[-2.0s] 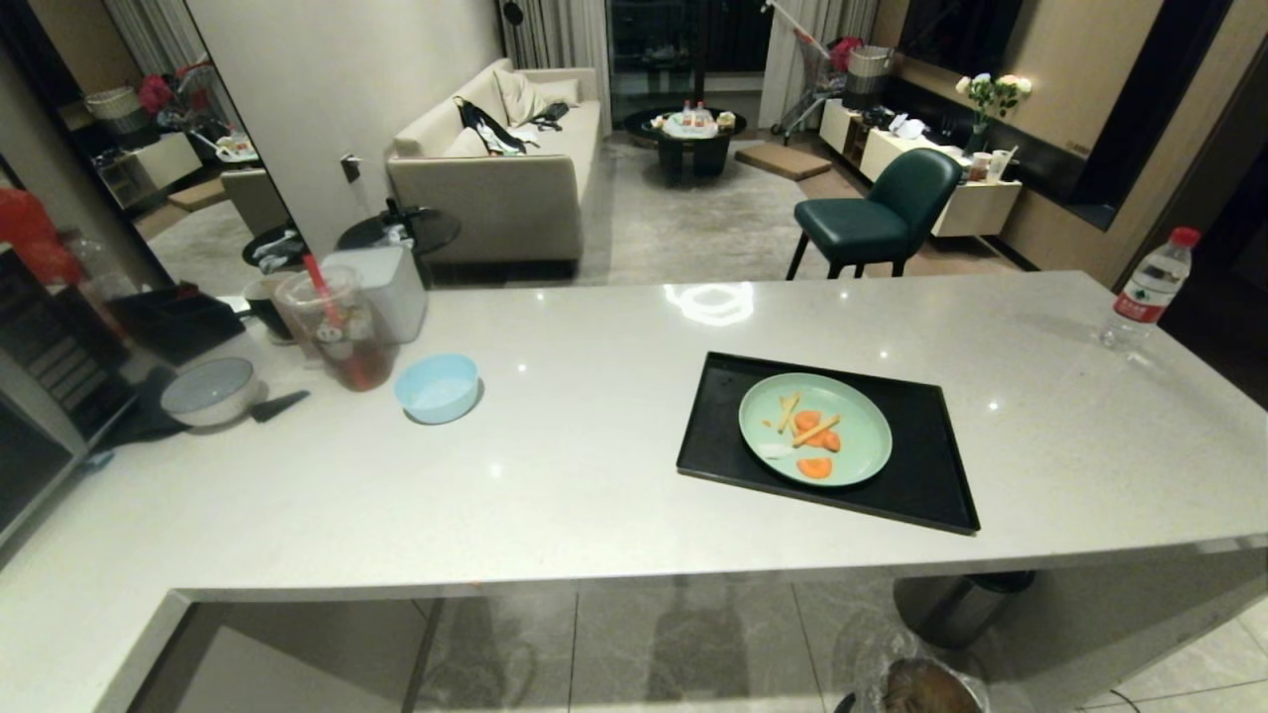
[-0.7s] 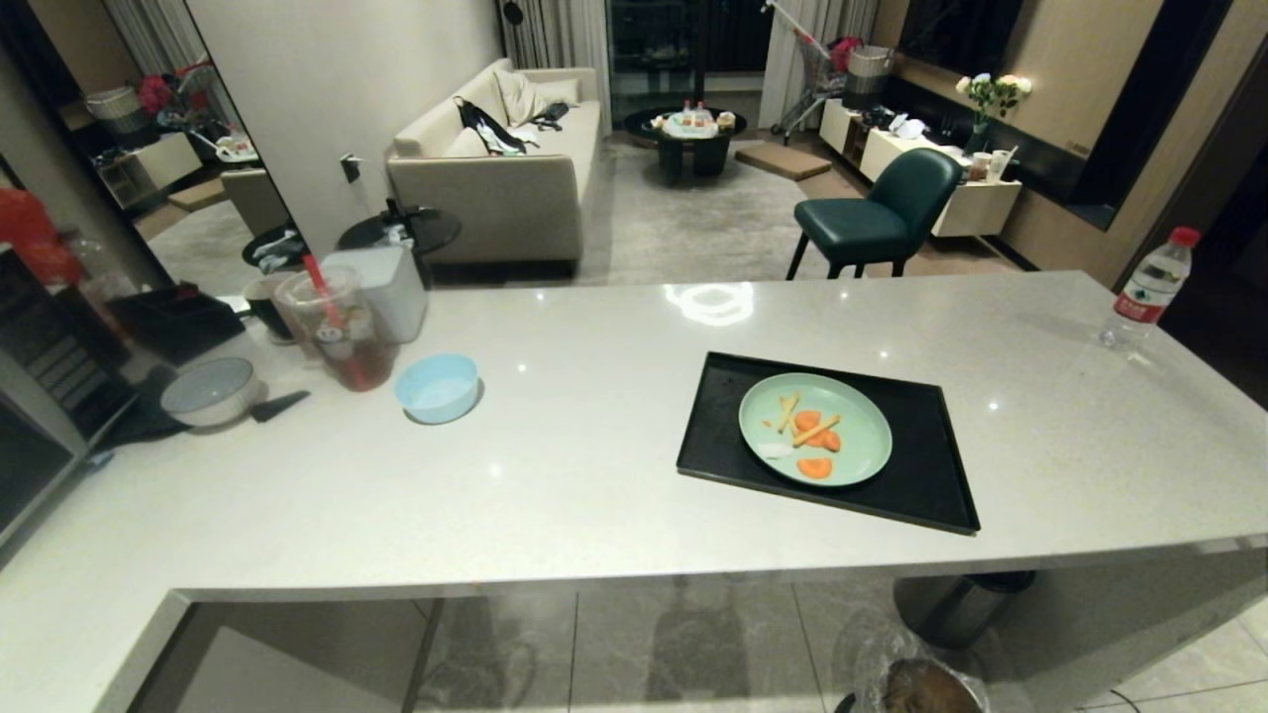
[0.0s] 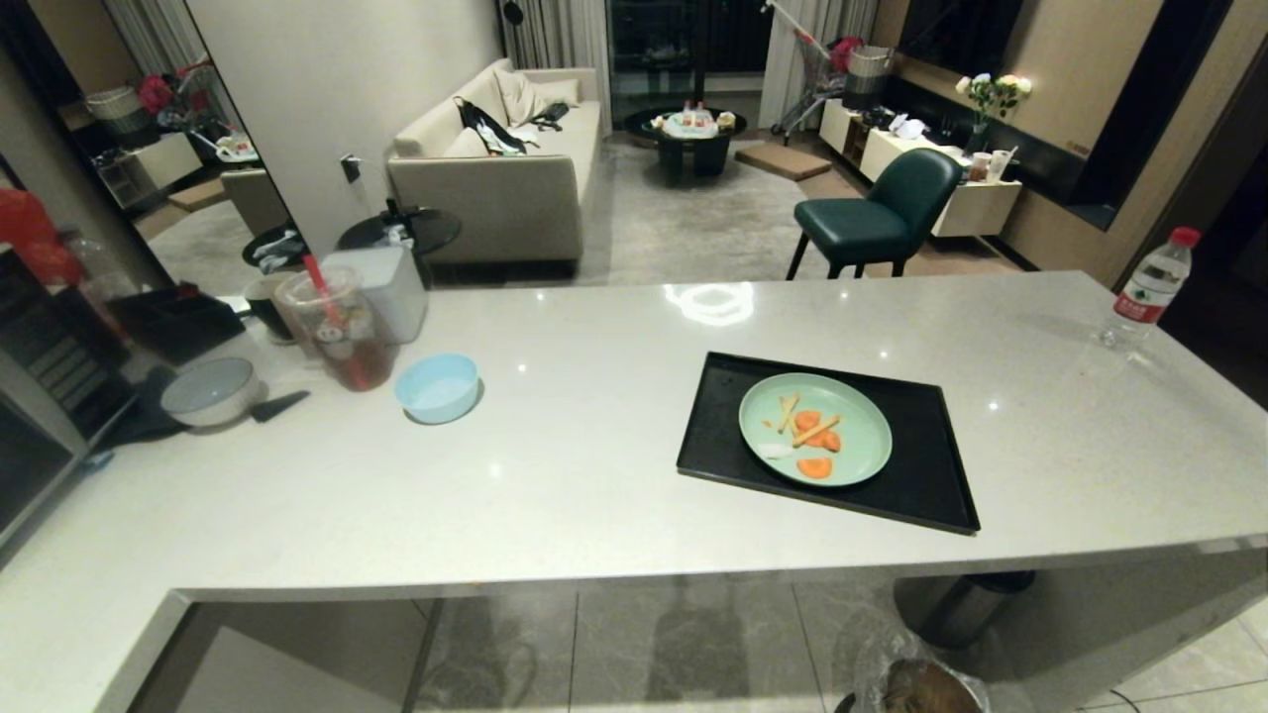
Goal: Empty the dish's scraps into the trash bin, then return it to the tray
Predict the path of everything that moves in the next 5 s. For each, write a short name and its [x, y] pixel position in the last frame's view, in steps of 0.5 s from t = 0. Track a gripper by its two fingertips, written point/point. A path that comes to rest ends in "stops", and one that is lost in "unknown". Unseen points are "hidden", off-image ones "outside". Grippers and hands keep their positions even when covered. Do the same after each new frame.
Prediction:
robot's right gripper: outside outside [1127, 478]/[1130, 479] [963, 422]/[965, 422] [889, 414]/[895, 417] [880, 425]/[935, 455] [883, 425]/[954, 465] [861, 431]/[931, 474] [853, 430]/[923, 474] stops

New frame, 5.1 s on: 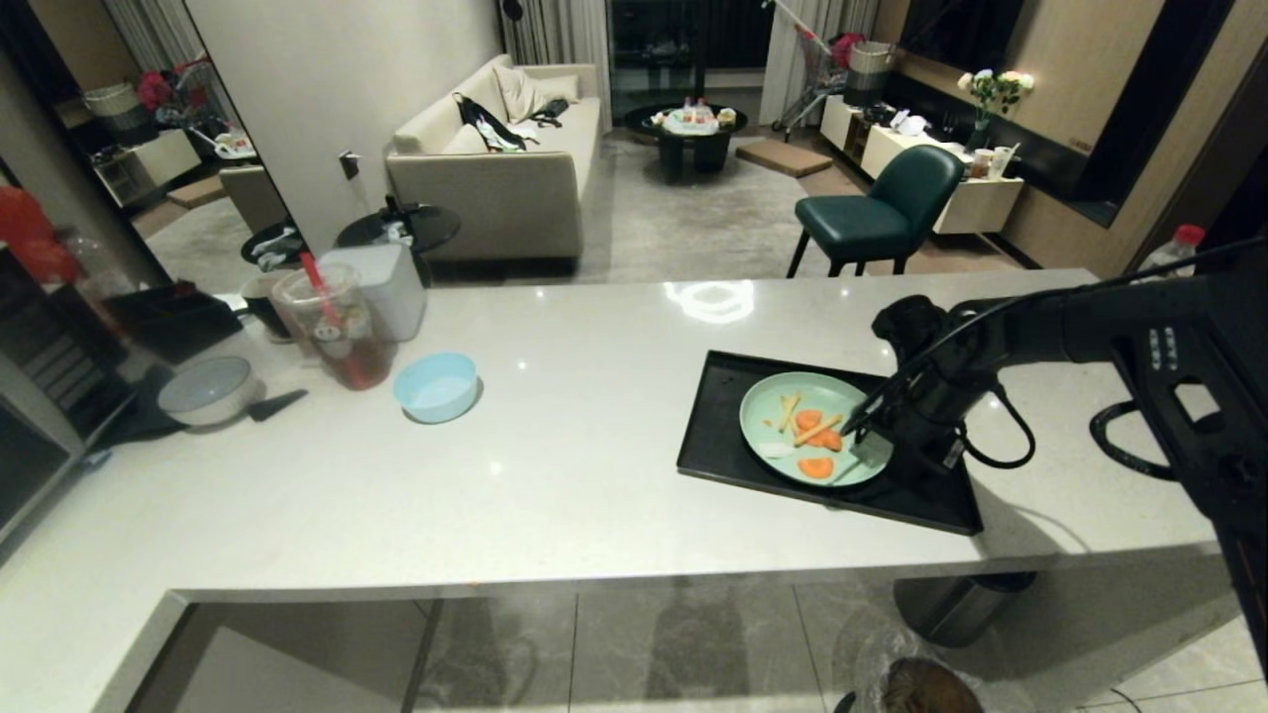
light green plate: [816, 430] [819, 421] [820, 418] [820, 427] [816, 438] [807, 441] [813, 465] [853, 551] [895, 628] [932, 685] [943, 701]
robot's right gripper: [858, 442]/[911, 476] [882, 454]/[888, 458] [884, 456]/[891, 460] [889, 453]/[896, 457] [885, 462]/[890, 465] [875, 453]/[880, 456] [890, 473]/[895, 475] [945, 557]/[951, 559] [1017, 656]/[1023, 659] outside outside

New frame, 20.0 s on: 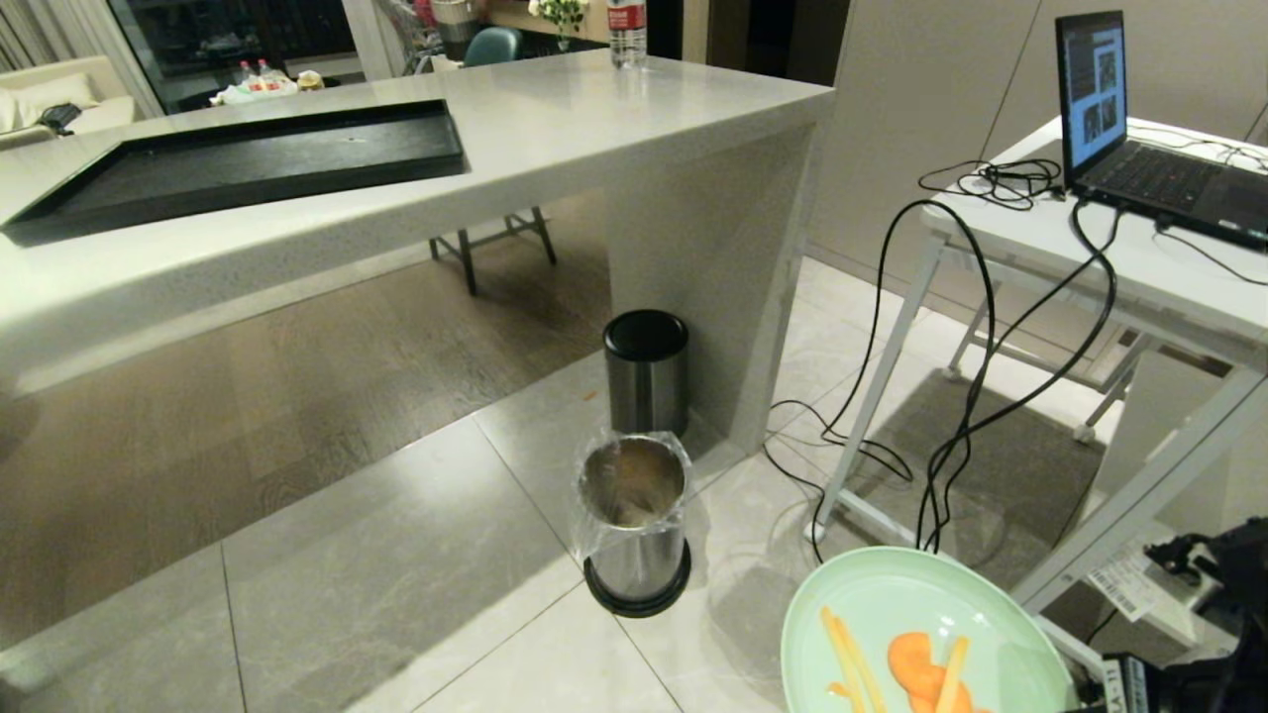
light green plate: [931, 681] [921, 661] [915, 633] [914, 614] [917, 603] [920, 598] [922, 595] [919, 584] [900, 533] [874, 455] [868, 408]
robot's right gripper: outside [1035, 698]/[1041, 700] [1023, 670]/[1028, 673] [1022, 648]/[1027, 651] [1023, 634]/[1028, 637] [1028, 632]/[1033, 635] [1031, 631]/[1036, 634] [1029, 629]/[1035, 632] [1002, 554]/[1007, 557] [968, 480]/[973, 482] [951, 416]/[956, 418]

